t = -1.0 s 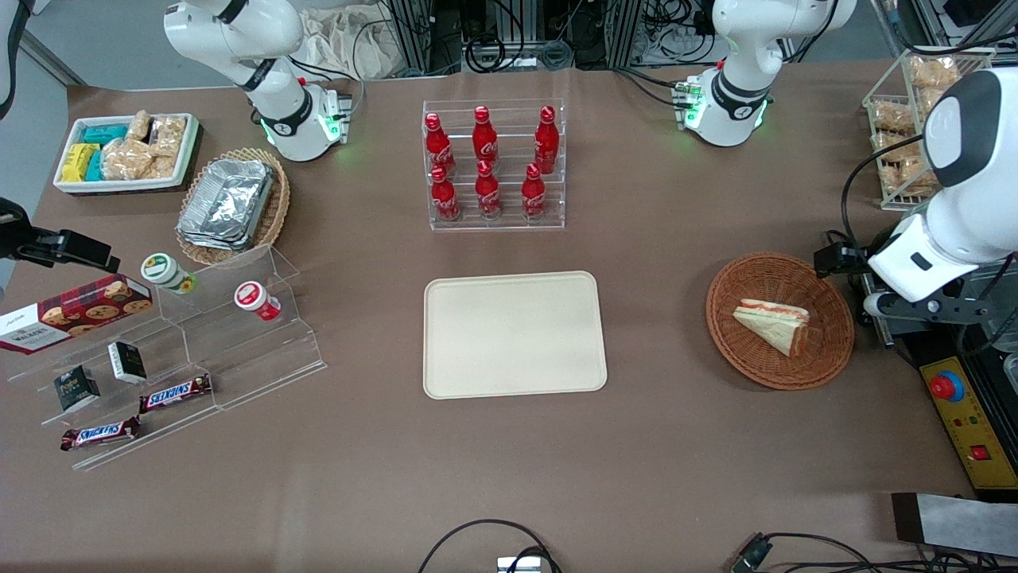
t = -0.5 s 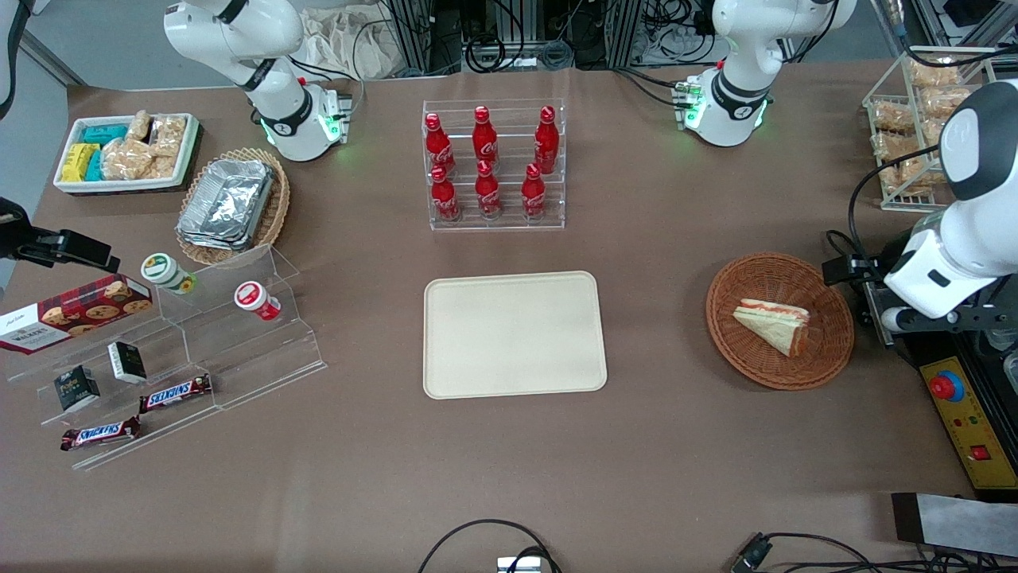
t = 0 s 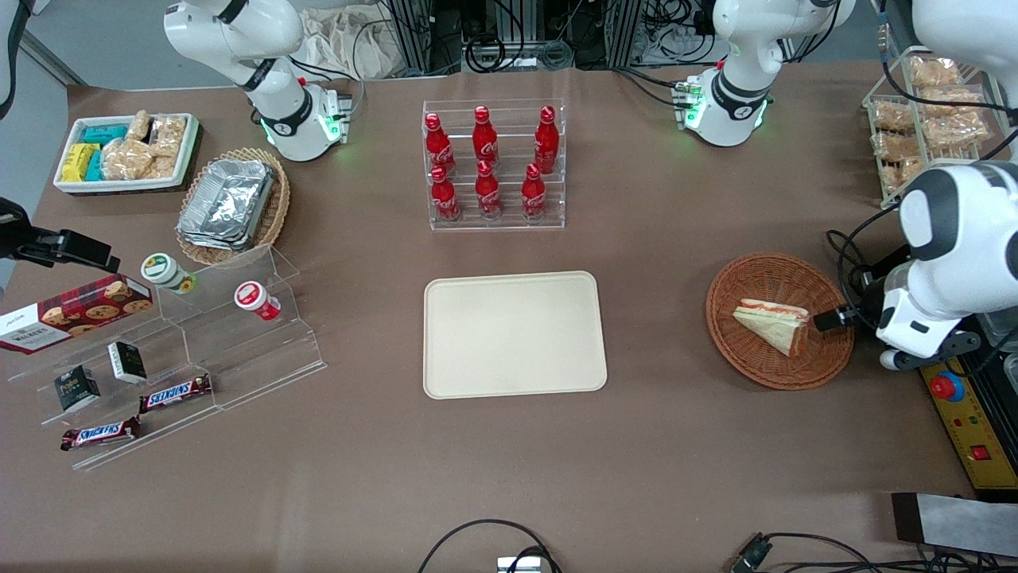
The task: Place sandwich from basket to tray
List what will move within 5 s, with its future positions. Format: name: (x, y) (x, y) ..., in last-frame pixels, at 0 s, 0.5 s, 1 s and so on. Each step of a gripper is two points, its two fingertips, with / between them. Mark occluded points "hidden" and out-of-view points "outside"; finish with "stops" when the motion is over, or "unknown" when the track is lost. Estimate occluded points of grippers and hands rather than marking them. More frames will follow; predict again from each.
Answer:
wrapped triangular sandwich: (773, 325) (773, 325) (773, 325) (784, 321) (796, 318) hidden hidden hidden hidden hidden hidden
gripper: (819, 323)/(865, 309) (794, 330)/(830, 308) (782, 322)/(816, 299) (785, 323)/(802, 311) (805, 319)/(818, 312) (812, 309)/(824, 309) (627, 301)/(638, 301) (577, 326)/(586, 326) (563, 320)/(572, 321) (566, 319)/(595, 320) (613, 289)/(663, 290)

